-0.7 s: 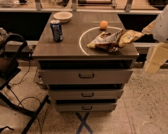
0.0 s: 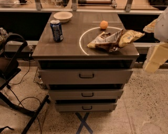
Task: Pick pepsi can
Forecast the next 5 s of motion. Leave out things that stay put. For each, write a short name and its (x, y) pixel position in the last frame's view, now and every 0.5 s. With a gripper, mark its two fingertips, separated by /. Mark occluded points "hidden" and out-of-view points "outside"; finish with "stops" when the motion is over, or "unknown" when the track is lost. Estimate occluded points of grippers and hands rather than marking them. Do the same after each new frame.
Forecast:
robot gripper with yellow fingers: (146, 73)/(144, 30) (128, 62)/(137, 22) (110, 51)/(130, 15) (98, 40)/(127, 6) (88, 34)/(118, 3) (71, 31)/(100, 5) (55, 27)/(84, 8) (47, 25)/(75, 11) (43, 28)/(71, 15) (43, 30)/(67, 19) (45, 28)/(63, 19)

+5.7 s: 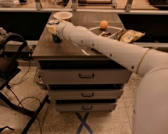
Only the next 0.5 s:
blue Pepsi can: (56, 31) (57, 24)
robot gripper with yellow fingers: (47, 26)/(60, 20) (47, 18)/(61, 13)

